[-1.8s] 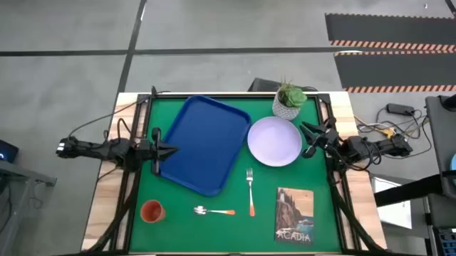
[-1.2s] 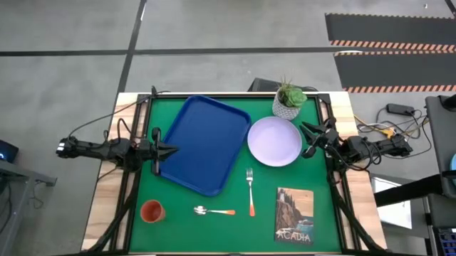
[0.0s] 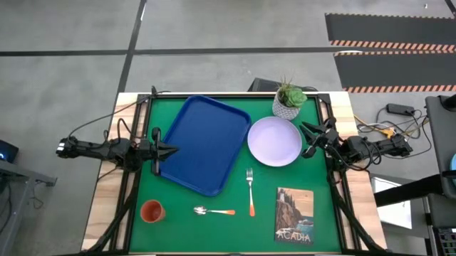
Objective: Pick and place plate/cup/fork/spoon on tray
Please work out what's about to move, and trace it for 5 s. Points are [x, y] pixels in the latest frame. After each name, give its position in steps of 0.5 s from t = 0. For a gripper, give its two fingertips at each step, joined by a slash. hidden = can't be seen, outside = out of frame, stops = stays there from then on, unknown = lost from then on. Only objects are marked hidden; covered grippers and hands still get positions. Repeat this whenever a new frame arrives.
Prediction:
robot's left gripper: [180, 150]/[180, 150] [180, 150]/[180, 150] [180, 150]/[180, 150] [180, 150]/[180, 150] [170, 142]/[170, 142] [169, 135]/[169, 135] [177, 134]/[177, 134] [179, 135]/[179, 135] [182, 137]/[182, 137] stops
robot's right gripper: [296, 127]/[298, 125] [296, 127]/[298, 125] [296, 128]/[298, 125] [296, 127]/[297, 126] [293, 138]/[293, 136] [292, 140]/[291, 138] [271, 141]/[272, 138] [265, 152]/[266, 150] [261, 162]/[262, 159] [260, 164]/[262, 157] [261, 166]/[263, 160]

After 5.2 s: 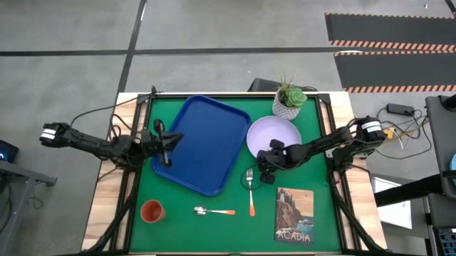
lavender plate: [274, 141] [274, 143] [257, 141] [230, 145] [211, 149] [202, 149] [197, 149] stops
robot's left gripper: [182, 133]/[182, 133] [182, 132]/[182, 132] [181, 130]/[181, 130] [179, 127]/[179, 127] [177, 126]/[177, 126] [177, 126]/[177, 126] [176, 125]/[176, 125] [177, 126]/[177, 126] [186, 129]/[186, 129] [211, 140]/[211, 140] [205, 148]/[205, 148]
robot's right gripper: [262, 163]/[263, 161] [264, 161]/[264, 161] [253, 163]/[253, 163] [230, 170]/[230, 170] [209, 168]/[209, 168] [201, 170]/[201, 170] [203, 176]/[202, 171] [210, 177]/[208, 170] [216, 182]/[215, 176] [226, 176]/[226, 171] [234, 177]/[234, 174]

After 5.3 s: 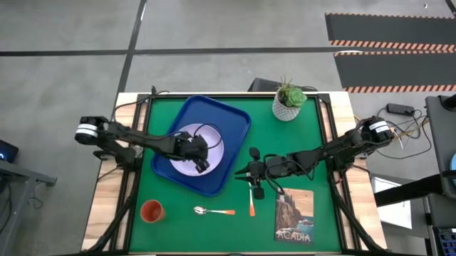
robot's left gripper: [202, 152]/[202, 152] [202, 158]/[202, 158] [204, 157]/[204, 157] [208, 150]/[208, 150] [212, 150]/[212, 150] [205, 144]/[205, 144] stops
robot's right gripper: [235, 177]/[234, 174] [235, 177]/[234, 174] [235, 178]/[234, 174] [238, 180]/[238, 177] [241, 186]/[242, 184] [243, 190]/[245, 188] [250, 190]/[252, 188] [248, 190]/[253, 187] [248, 192]/[254, 188] [248, 192]/[252, 189] [248, 191]/[250, 190]

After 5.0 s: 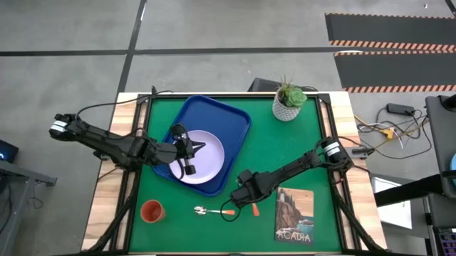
fork with orange handle: [250, 193] [252, 190] [254, 188] [261, 180] [260, 168] [253, 148] [245, 135] [236, 128] [229, 118] [223, 117] [223, 121]
robot's left gripper: [205, 143]/[205, 143] [205, 143]/[205, 143] [205, 143]/[205, 143] [206, 142]/[206, 142] [196, 124]/[196, 124] [185, 115]/[185, 115] [179, 114]/[179, 114] stops
robot's right gripper: [248, 191]/[250, 190] [249, 190]/[249, 190] [251, 187]/[251, 186] [256, 183]/[256, 183] [259, 166]/[259, 166] [248, 145]/[248, 145] [240, 128]/[240, 128] [228, 122]/[228, 122] [225, 114]/[225, 114] [217, 114]/[217, 114] [219, 121]/[219, 121]

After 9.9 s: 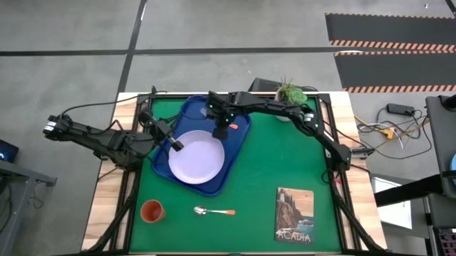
robot's left gripper: [179, 114]/[179, 114] [181, 116]/[181, 116] [194, 129]/[194, 129] [207, 152]/[207, 152] [213, 182]/[213, 182] [204, 210]/[204, 210] [198, 215]/[198, 215] [200, 211]/[200, 211] [201, 207]/[201, 207] [200, 199]/[200, 199] [202, 189]/[202, 189]
robot's right gripper: [218, 125]/[218, 125] [218, 149]/[218, 149] [222, 173]/[222, 173] [234, 189]/[234, 189] [237, 193]/[237, 193] [236, 194]/[236, 194] [234, 195]/[234, 195] [221, 208]/[221, 208] [211, 216]/[211, 215] [209, 220]/[208, 212] [212, 216]/[211, 209]

